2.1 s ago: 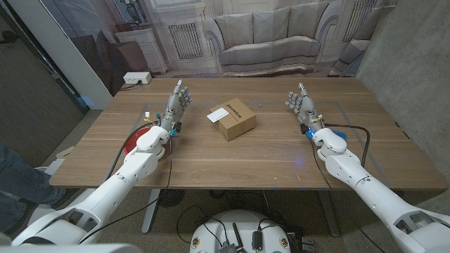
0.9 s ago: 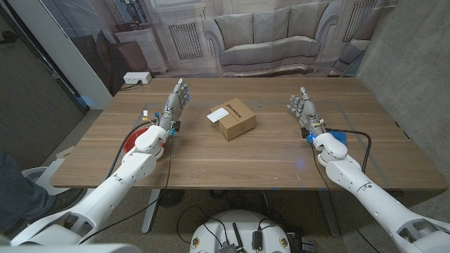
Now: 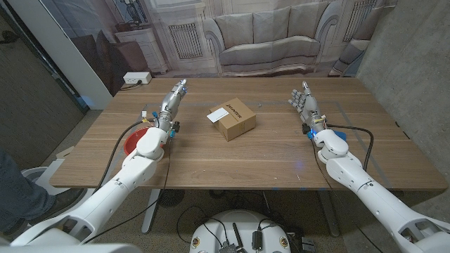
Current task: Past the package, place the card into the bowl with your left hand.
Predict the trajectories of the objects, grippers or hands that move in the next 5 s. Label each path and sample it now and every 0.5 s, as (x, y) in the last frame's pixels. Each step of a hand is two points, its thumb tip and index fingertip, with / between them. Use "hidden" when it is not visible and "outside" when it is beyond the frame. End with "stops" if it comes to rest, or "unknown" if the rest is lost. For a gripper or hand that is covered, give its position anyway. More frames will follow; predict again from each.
left robot hand: (185, 80)/(184, 82) (185, 82)/(184, 80) (186, 85)/(182, 80) (189, 89)/(182, 82) (191, 92)/(183, 82) (195, 96)/(185, 83) (197, 99)/(186, 83) (199, 102)/(186, 84) (201, 105)/(188, 85) (202, 108)/(190, 87) (202, 111)/(193, 90)

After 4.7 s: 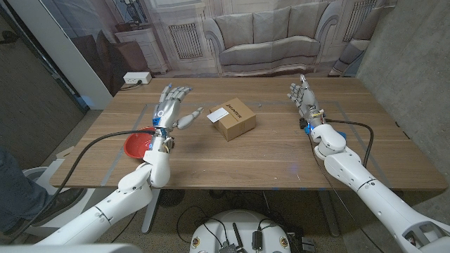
left robot hand: (202, 109)/(191, 89) (202, 112)/(195, 91) (204, 115)/(197, 94) (202, 119)/(199, 96) (200, 121)/(201, 98) (198, 121)/(202, 101) (199, 122)/(204, 103) (202, 123)/(206, 105) (205, 125)/(208, 107) (207, 127)/(211, 110) (208, 127)/(211, 112)

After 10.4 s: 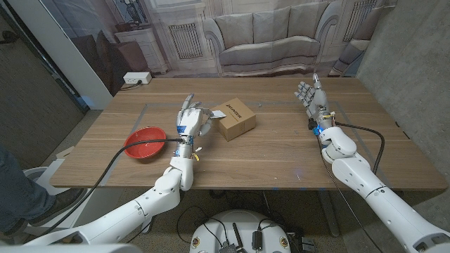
white card: (215, 115) (214, 114) (212, 110) (210, 107) (209, 105) (208, 104) (208, 105) (207, 105) (207, 105) stops
left robot hand: (210, 118)/(212, 115) (210, 116)/(212, 113) (208, 112)/(210, 110) (206, 109)/(208, 106) stops

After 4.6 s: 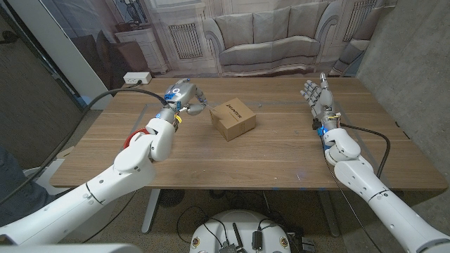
white card: (209, 107) (207, 109) (203, 112) (199, 115) (193, 118) (186, 120) (179, 122) (172, 123) (164, 124) (156, 124) (150, 126)
left robot hand: (205, 106)/(207, 103) (203, 108)/(205, 105) (200, 112)/(202, 109) (195, 115)/(197, 112) (190, 117)/(191, 114) (184, 120)/(186, 117) (176, 123)/(179, 120) (169, 124)/(171, 120) (161, 125)/(163, 121) (153, 126)/(155, 122) (146, 127)/(148, 123)

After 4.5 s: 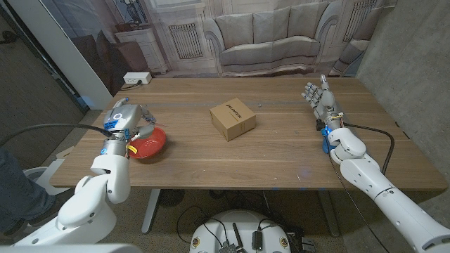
white card: (156, 124) (150, 126) (143, 127) (138, 128) (136, 131) (136, 133) (139, 135) (142, 138) (144, 140) stops
left robot hand: (153, 126)/(155, 122) (146, 127)/(148, 123) (140, 129)/(141, 125) (134, 130)/(135, 126) (133, 133)/(134, 128) (133, 135)/(134, 130) (136, 137)/(137, 132) (139, 139)/(139, 135) (142, 141)/(142, 137) stops

